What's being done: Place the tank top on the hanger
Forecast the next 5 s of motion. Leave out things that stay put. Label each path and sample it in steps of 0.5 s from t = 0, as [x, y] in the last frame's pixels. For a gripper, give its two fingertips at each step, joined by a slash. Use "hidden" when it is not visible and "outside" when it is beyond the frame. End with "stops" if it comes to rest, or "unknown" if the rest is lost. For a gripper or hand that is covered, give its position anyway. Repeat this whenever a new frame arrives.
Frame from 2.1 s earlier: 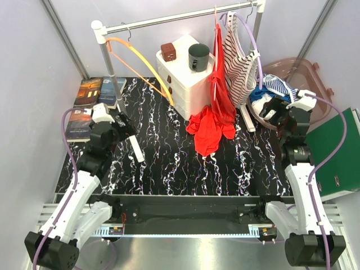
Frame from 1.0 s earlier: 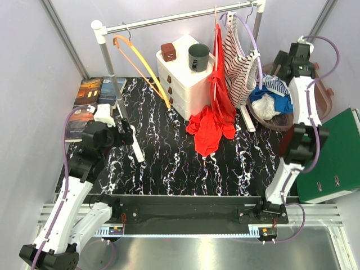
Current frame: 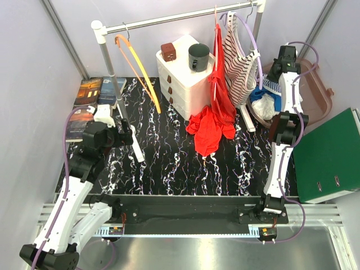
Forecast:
blue and white striped tank top: [280, 88] [280, 79] [286, 81] [281, 107] [250, 112] [217, 114] [185, 146] [174, 161] [174, 161] [174, 161] [170, 155]
robot's left gripper: [110, 132]/[131, 130] [109, 132]/[130, 130] [106, 132]/[128, 129] [107, 133]/[128, 131] [107, 131]/[128, 129] [110, 128]/[131, 126] [116, 136]/[135, 132] [135, 157]/[152, 154] [138, 150]/[154, 144] [145, 146]/[156, 141] [145, 129]/[145, 129]
robot's right gripper: [271, 80]/[271, 80] [277, 67]/[277, 67] [316, 30]/[316, 30] [326, 24]/[326, 24] [280, 36]/[280, 36] [214, 54]/[214, 54] [178, 104]/[178, 104] [192, 153]/[203, 152] [193, 150]/[205, 150] [193, 149]/[201, 149] [192, 138]/[192, 138]

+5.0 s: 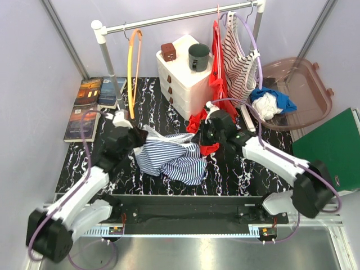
blue and white striped tank top: [170, 156] [172, 131] [175, 130] [180, 150] [179, 156] stops
orange hanger: [133, 69] [131, 71] [139, 70] [140, 62] [142, 67] [140, 64] [141, 66] [145, 66] [146, 66] [150, 65] [151, 59]
robot's left gripper: [146, 131]/[146, 131] [132, 104]/[133, 104] [134, 109]/[134, 109] [144, 150]/[161, 151] [132, 148]/[150, 145] [130, 152]/[148, 148] [131, 154]/[148, 150] [131, 153]/[148, 149] [131, 154]/[148, 150] [131, 155]/[148, 151] [131, 150]/[149, 147]
robot's right gripper: [193, 140]/[193, 140] [186, 85]/[186, 85] [190, 91]/[190, 91] [203, 150]/[209, 149] [193, 140]/[205, 136] [154, 98]/[166, 93] [122, 83]/[137, 79] [125, 74]/[141, 72] [142, 75]/[155, 73] [153, 70]/[155, 70] [154, 62]/[155, 62]

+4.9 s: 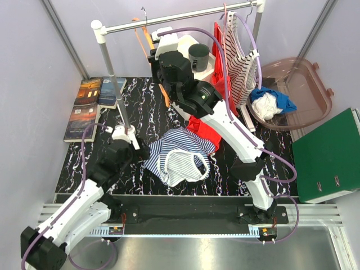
orange hanger: [151, 59] [155, 61] [162, 70] [193, 105] [207, 137] [212, 148] [207, 158] [199, 167] [191, 164] [187, 161] [182, 162]
robot's left gripper: [131, 151]/[149, 148] [138, 139]/[155, 136] [139, 141]/[156, 139] [147, 149]/[162, 148] [162, 168]/[174, 168] [164, 165]/[165, 165] [151, 156]/[151, 156] [151, 155]/[151, 155] [157, 148]/[157, 148] [154, 143]/[169, 145] [141, 145]/[157, 152]
robot's right gripper: [154, 62]/[155, 62] [160, 73]/[162, 73] [168, 75]/[169, 74] [201, 109]/[203, 108] [213, 140]/[215, 140] [218, 148]/[219, 147] [216, 163]/[217, 162] [206, 166]/[207, 165] [196, 165]/[197, 164] [193, 163]/[193, 162] [191, 164]/[191, 163]

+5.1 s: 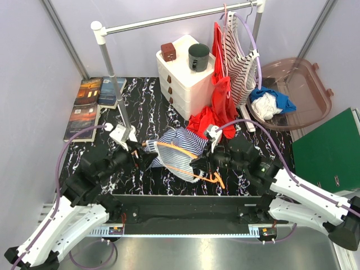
blue and white striped tank top: [179, 152] [178, 154] [175, 158] [172, 163] [170, 166] [169, 167] [168, 167] [167, 167] [166, 167] [167, 166] [170, 165]
orange hanger: [181, 162] [178, 163] [176, 166] [175, 170] [172, 171] [166, 166] [158, 160] [155, 157] [155, 156] [156, 156] [159, 159]
robot's left gripper: [143, 144]/[158, 153] [152, 140]/[165, 155] [163, 145]/[170, 162] [167, 161]/[168, 167] [167, 162]/[167, 164] [163, 159]/[164, 161] [153, 149]/[155, 150] [150, 146]/[152, 148] [150, 146]/[151, 147] [149, 146]/[150, 147] [153, 150]/[154, 151]
robot's right gripper: [191, 163]/[191, 162] [193, 163]/[194, 162] [193, 166]/[193, 165] [194, 168]/[194, 167] [193, 167]/[193, 166] [193, 152]/[200, 141] [208, 138]/[220, 133] [191, 175]/[200, 172] [185, 181]/[194, 178] [191, 174]/[191, 174] [206, 148]/[206, 148]

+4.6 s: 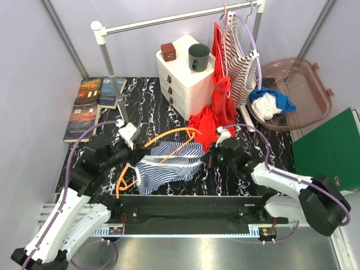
blue and white striped tank top: [168, 166] [171, 164] [175, 163] [176, 162] [175, 163] [174, 164] [174, 165] [173, 165] [173, 167] [173, 170] [173, 174]
orange hanger: [156, 156] [161, 160] [163, 160] [163, 160] [162, 160] [162, 160] [162, 160] [162, 159] [166, 166] [171, 174] [172, 179]
robot's left gripper: [149, 147]/[151, 148] [154, 151]/[155, 152] [155, 150]/[156, 151] [156, 150]/[157, 152] [156, 151]/[157, 152] [156, 151]/[157, 152] [156, 151]/[157, 152] [156, 151]/[157, 152] [163, 163]/[164, 164] [164, 165]/[165, 167] [164, 168]/[165, 170]
robot's right gripper: [202, 159]/[202, 159] [210, 143]/[210, 143] [217, 141]/[217, 141] [219, 139]/[219, 139] [204, 142]/[204, 142] [183, 144]/[183, 144] [170, 152]/[173, 149] [179, 162]/[186, 149] [181, 165]/[184, 147] [181, 173]/[182, 160] [181, 170]/[181, 170]

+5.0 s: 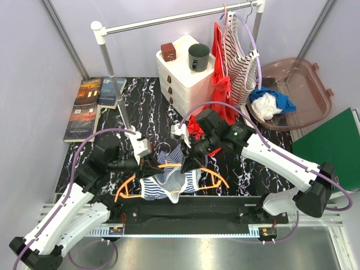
blue and white striped tank top: [173, 174] [170, 172] [168, 168] [172, 144] [170, 119] [159, 96] [143, 84] [142, 85] [139, 77] stops
orange hanger: [172, 179] [178, 170] [185, 159] [183, 134] [172, 101] [158, 73] [144, 63] [143, 62] [141, 53] stops
robot's left gripper: [164, 168]/[165, 170] [154, 148]/[164, 166] [123, 133]/[143, 144] [116, 132]/[137, 138] stops
robot's right gripper: [181, 170]/[181, 170] [188, 166]/[189, 165] [192, 153]/[192, 152] [197, 132]/[197, 132] [186, 104]/[186, 103] [169, 69]/[170, 69] [152, 65]/[153, 65] [151, 63]/[152, 62] [155, 53]/[155, 53] stops

